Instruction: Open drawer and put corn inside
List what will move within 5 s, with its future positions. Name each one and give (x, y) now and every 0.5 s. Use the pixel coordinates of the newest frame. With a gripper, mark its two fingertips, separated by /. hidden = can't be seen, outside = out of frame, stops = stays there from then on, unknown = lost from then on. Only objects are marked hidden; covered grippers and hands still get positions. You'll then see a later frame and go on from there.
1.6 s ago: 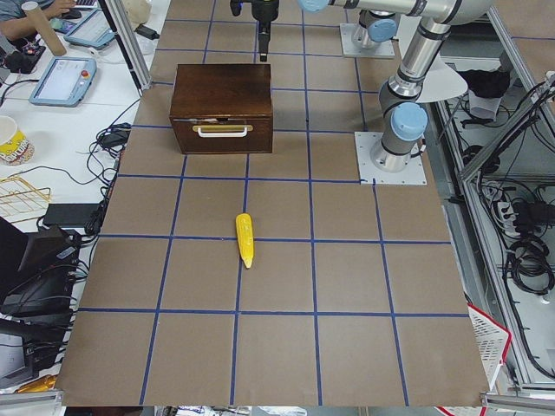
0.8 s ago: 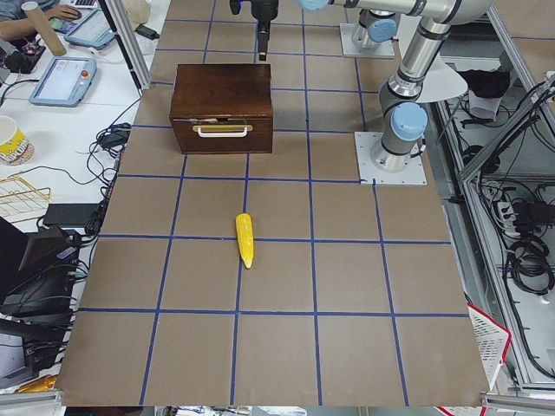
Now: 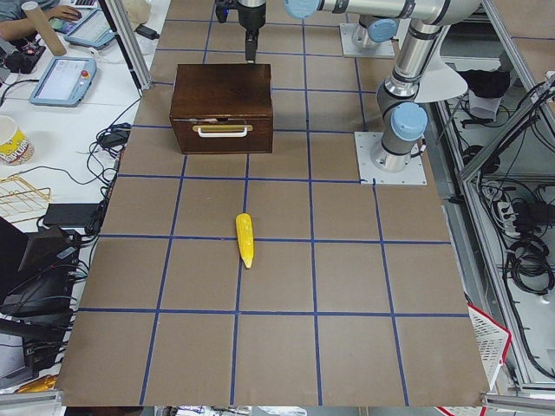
robot's left gripper: (252, 68)/(254, 51) (244, 96)/(246, 75) (240, 124)/(242, 100) (227, 141)/(230, 115) (220, 151)/(222, 127) (220, 156)/(221, 132) (221, 153)/(221, 129) (222, 155)/(223, 131) stops

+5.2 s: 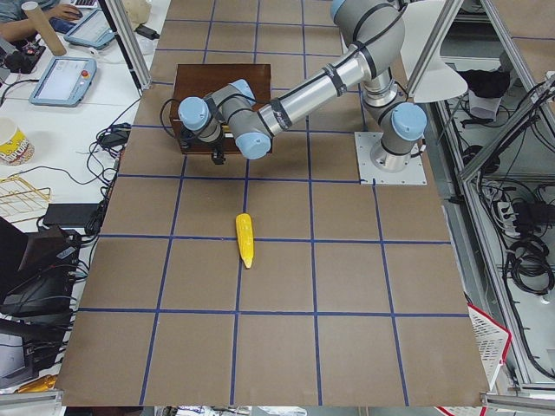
wooden drawer with white handle: (222, 130) (222, 131) (222, 133) (222, 136) (222, 138) (223, 142) (223, 145) stops
robot's left gripper: (223, 159)/(223, 136) (224, 163)/(224, 140) (224, 164)/(224, 141) (225, 171)/(225, 147) (226, 175)/(225, 152) (227, 182)/(226, 158) (228, 188)/(228, 164) (230, 192)/(229, 167) (230, 191)/(229, 166) (230, 192)/(233, 167) (235, 203)/(246, 179)

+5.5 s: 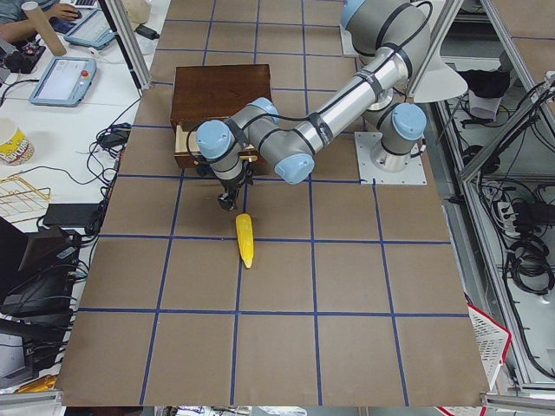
yellow corn cob: (245, 239) (245, 239) (245, 239) (245, 239) (245, 239) (245, 239) (245, 237) (245, 236) (242, 212) (238, 187) (236, 164)
robot's left gripper: (230, 215)/(250, 196) (231, 221)/(256, 211) (232, 229)/(258, 224) (236, 232)/(261, 229) (237, 235)/(262, 232) (237, 235)/(258, 232) (240, 235)/(251, 233) (240, 232)/(247, 231) (237, 220)/(246, 219) (232, 189)/(240, 187) (225, 159)/(232, 155)

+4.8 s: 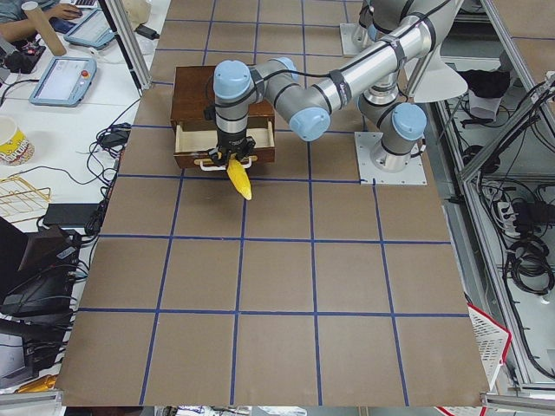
yellow corn cob: (237, 172) (234, 153) (231, 135) (230, 135) (229, 135) (228, 139) stops
robot's left gripper: (228, 170)/(236, 168) (223, 149)/(229, 144) (222, 140)/(225, 135) (221, 136)/(221, 130) (224, 145)/(223, 139) (223, 150)/(222, 138) (222, 152)/(221, 132) (221, 138)/(221, 118) (236, 85)/(238, 67) (254, 66)/(258, 50) (256, 67)/(260, 50)

